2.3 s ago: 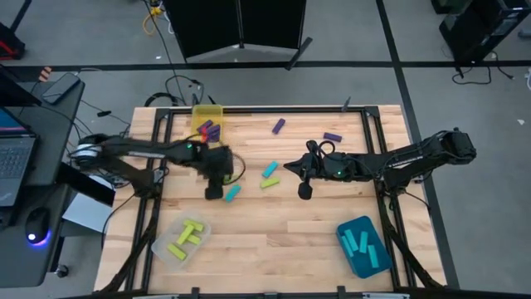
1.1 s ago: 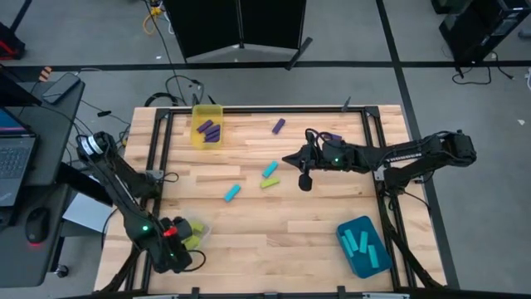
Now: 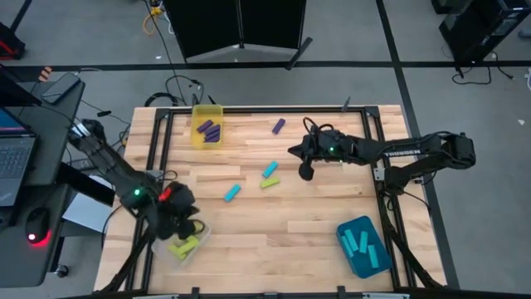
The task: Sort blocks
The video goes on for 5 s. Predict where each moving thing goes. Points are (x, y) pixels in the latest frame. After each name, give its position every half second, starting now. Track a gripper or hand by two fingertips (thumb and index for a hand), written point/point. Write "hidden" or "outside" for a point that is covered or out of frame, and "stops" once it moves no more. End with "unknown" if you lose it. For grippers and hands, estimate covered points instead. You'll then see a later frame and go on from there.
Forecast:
purple block: hidden hidden hidden (333, 137) (334, 138) (332, 139) (322, 142) (281, 159) (273, 164) stops
robot's left gripper: (198, 210)/(199, 211) (227, 192)/(227, 193) (236, 181)/(236, 181) (240, 181)/(240, 182) (240, 183)/(240, 183) (241, 180)/(241, 180) (244, 173)/(244, 174) (251, 172)/(251, 173) (258, 167)/(258, 176) (271, 161)/(273, 174) (276, 163)/(277, 169)
robot's right gripper: (288, 151)/(288, 150) (294, 147)/(295, 144) (317, 146)/(320, 140) (327, 142)/(330, 135) (325, 141)/(328, 134) (328, 142)/(330, 137) (315, 142)/(316, 138) (277, 156)/(277, 152) (272, 165)/(272, 159) stops

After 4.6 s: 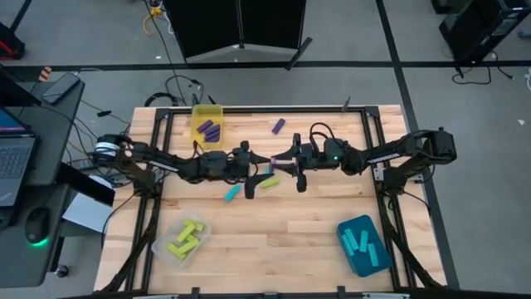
purple block: (273, 164) (273, 164) (233, 140) hidden hidden hidden (212, 130) stops
robot's left gripper: (272, 160)/(274, 174) (275, 162)/(276, 168) (237, 138)/(239, 144) (206, 127)/(209, 131) (208, 126)/(212, 130) (206, 122)/(213, 130) (217, 152)/(221, 158) (224, 184)/(228, 190) (228, 187)/(233, 195) (232, 190)/(237, 199) (231, 190)/(236, 199)

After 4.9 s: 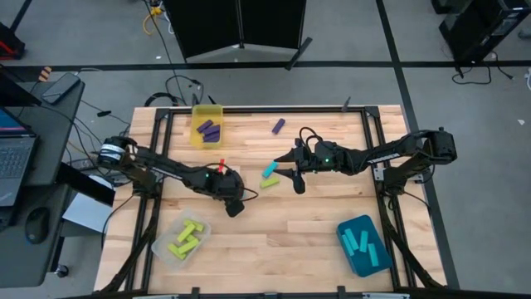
teal block: hidden hidden hidden hidden (265, 195) hidden hidden hidden hidden (356, 242) (356, 241)
robot's left gripper: (232, 191)/(237, 199) (231, 189)/(233, 194) (247, 193)/(247, 197) (260, 197)/(259, 201) (263, 193)/(262, 197) (265, 180)/(265, 183) (266, 173)/(265, 174) (263, 175)/(263, 176) (263, 173)/(263, 173) (262, 168)/(262, 168) (252, 171)/(252, 171)
robot's right gripper: (273, 171)/(274, 161) (274, 172)/(275, 162) (274, 186)/(273, 176) (271, 198)/(268, 187) (270, 197)/(269, 192) (286, 197)/(285, 193) (348, 222)/(348, 218) (363, 240)/(364, 237) (359, 238)/(360, 235) (360, 228)/(363, 218) (304, 192)/(304, 182)

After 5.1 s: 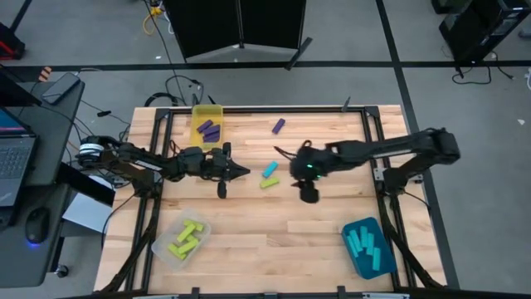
lime green block: (270, 183) (270, 183) (270, 183) (268, 180) (268, 169) (267, 168) (267, 168) (266, 168) (263, 167) (260, 164) (258, 162)
robot's right gripper: (295, 188)/(294, 178) (276, 184)/(276, 174) (274, 186)/(273, 177) (275, 185)/(274, 180) (275, 173)/(275, 166) (274, 172)/(275, 166) (274, 172)/(275, 166) (274, 173)/(274, 167) (272, 173)/(273, 166) (264, 168)/(265, 162) (264, 166)/(264, 160)

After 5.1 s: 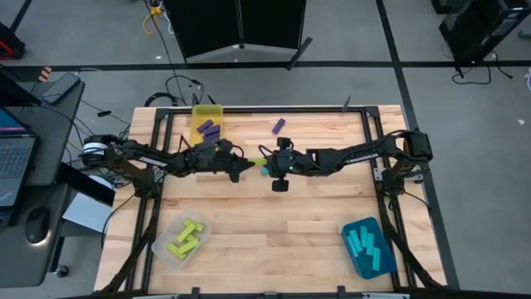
lime green block: (258, 162) (254, 161) (248, 163) (219, 183) (201, 199) hidden hidden hidden (171, 241) (174, 238) (174, 238)
robot's left gripper: (253, 161)/(255, 163) (254, 158)/(254, 161) (247, 162)/(247, 165) (218, 180)/(218, 183) (181, 215)/(182, 217) (168, 241)/(169, 244) (161, 237)/(162, 240) (160, 236)/(164, 243) (194, 230)/(194, 230) (225, 210)/(225, 210) (240, 176)/(240, 176)
robot's right gripper: (264, 166)/(264, 160) (266, 167)/(268, 152) (274, 165)/(276, 152) (277, 164)/(279, 151) (279, 164)/(280, 152) (278, 166)/(279, 154) (278, 165)/(279, 154) (278, 165)/(279, 154) (283, 171)/(282, 162) (283, 153)/(284, 151) (278, 136)/(281, 133)

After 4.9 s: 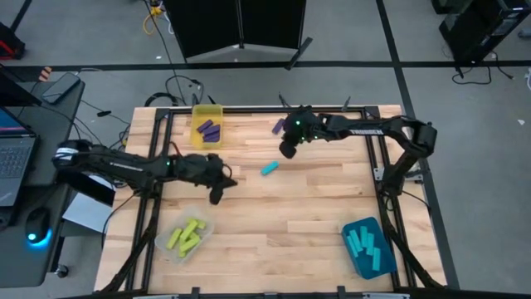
purple block: (279, 126) hidden hidden hidden hidden (292, 133) (293, 134) stops
human hand: outside outside outside outside outside (316, 282)/(317, 269) (318, 282)/(319, 271) (321, 282)/(323, 272) (328, 285)/(328, 275) (327, 286)/(328, 277) (328, 293)/(327, 284)
robot's left gripper: (237, 185)/(237, 185) (241, 168)/(241, 168) stops
robot's right gripper: (281, 140)/(283, 137) (274, 130)/(282, 127) (275, 129)/(284, 124) (294, 133)/(302, 125) (300, 135)/(298, 124) (294, 132)/(290, 122) (295, 137)/(290, 127) (300, 137)/(297, 130) (303, 140)/(301, 133) (301, 139)/(300, 131) (298, 142)/(297, 136)

